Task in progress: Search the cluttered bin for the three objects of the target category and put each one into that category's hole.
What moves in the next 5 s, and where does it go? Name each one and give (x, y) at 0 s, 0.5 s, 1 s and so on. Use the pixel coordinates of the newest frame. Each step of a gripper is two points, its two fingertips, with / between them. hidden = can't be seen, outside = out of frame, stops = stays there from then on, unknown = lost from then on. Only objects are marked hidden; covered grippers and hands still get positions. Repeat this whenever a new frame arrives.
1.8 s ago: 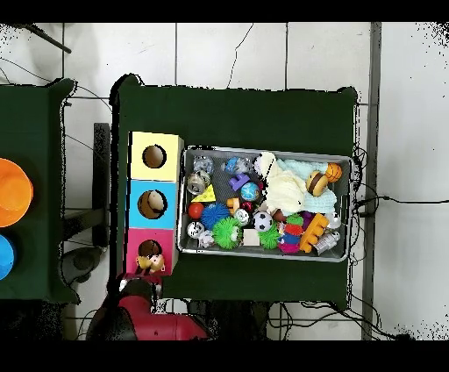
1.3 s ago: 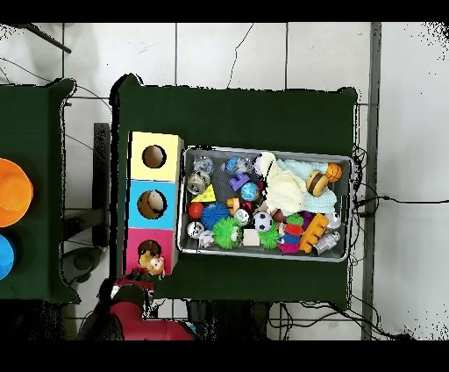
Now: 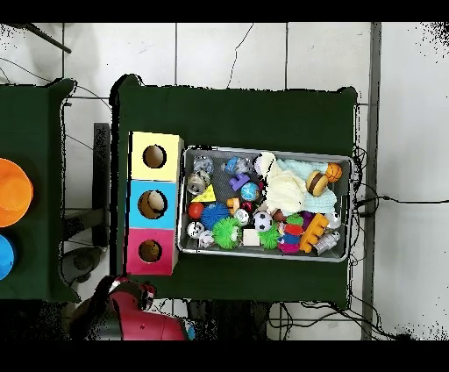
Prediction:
gripper: (134, 277)/(148, 281) (156, 239)/(171, 244) (169, 213)/(184, 219) (186, 196)/(202, 202) (225, 198)/(240, 205) (268, 216)/(282, 223) (259, 214)/(273, 218) (248, 202)/(263, 205) (257, 184)/(271, 189) (266, 164)/(281, 169) (274, 156)/(289, 161)

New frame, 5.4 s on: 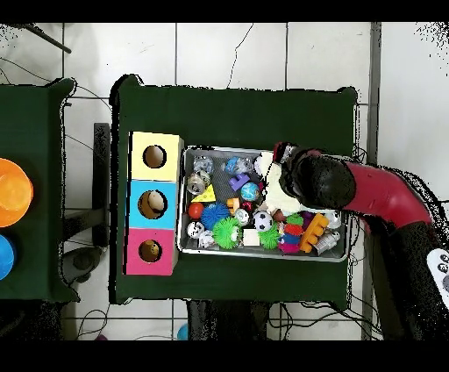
cream cloth: (283, 187) (283, 187) (283, 187) (283, 187) (282, 188) (276, 188) (267, 191) (259, 190) stops
white baseball: (263, 165) (263, 165) (263, 165) (263, 165) (261, 165) (255, 165) (252, 165) stops
gripper: (286, 145)/(300, 150) (289, 143)/(303, 147) (286, 156)/(299, 159) (281, 163)/(294, 165) (273, 168)/(286, 169) (271, 171)/(271, 171) (255, 181)/(255, 181) (228, 199)/(228, 199) (207, 219)/(207, 219) (201, 232)/(214, 232) (221, 227)/(234, 228)

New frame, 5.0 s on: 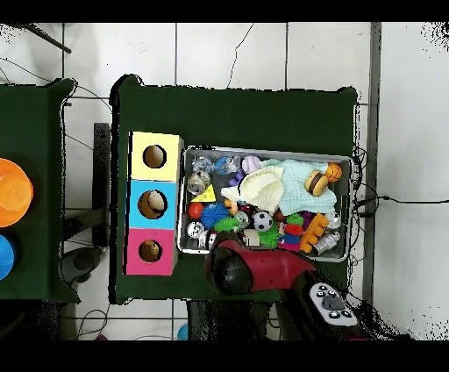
gripper: (216, 229)/(229, 230) (236, 215)/(249, 217) (249, 206)/(262, 208) (256, 202)/(270, 205) (248, 203)/(261, 205) (243, 201)/(254, 203) (248, 198)/(248, 198) (236, 181)/(250, 183) (235, 168)/(249, 170) (238, 165)/(253, 167) (242, 169)/(256, 172)

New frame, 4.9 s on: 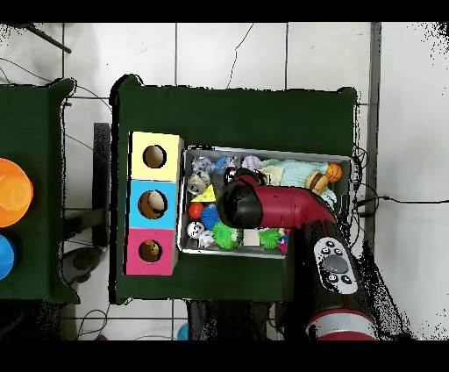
cream cloth: (255, 185) (255, 185) (255, 185) (255, 185) (255, 186) (260, 181) (264, 177) (269, 174) (268, 174) (248, 180) (243, 188)
gripper: (242, 169)/(255, 171) (242, 174)/(255, 176) (249, 181)/(249, 181) (252, 177)/(252, 177) (269, 178)/(269, 178) (271, 172)/(271, 172) (277, 169)/(277, 169) (286, 169)/(286, 169) (280, 176)/(280, 176) (242, 186)/(242, 186) (228, 195)/(228, 195)

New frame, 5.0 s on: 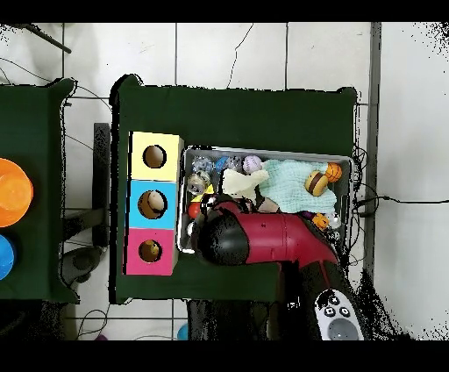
cream cloth: (242, 189) (239, 194) (217, 208) (211, 211) stops
gripper: (229, 195)/(229, 195) (230, 204)/(230, 204) (216, 217)/(216, 217) (207, 222)/(211, 222) (208, 218)/(224, 222) (230, 213)/(245, 217) (263, 199)/(278, 205) (268, 186)/(282, 192) (267, 176)/(280, 180) (277, 162)/(291, 166) (294, 151)/(307, 156)

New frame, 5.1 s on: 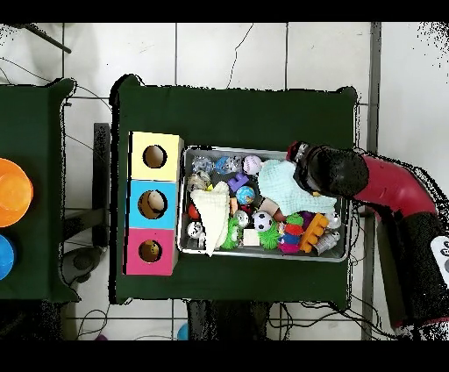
gripper: (296, 150)/(308, 155) (298, 149)/(312, 153) (292, 155)/(306, 158) (284, 163)/(297, 166) (275, 167)/(288, 169) (272, 171)/(279, 171) (278, 175)/(278, 175) (283, 180)/(283, 180) (279, 174)/(294, 177) (275, 173)/(290, 176) (273, 181)/(286, 183)

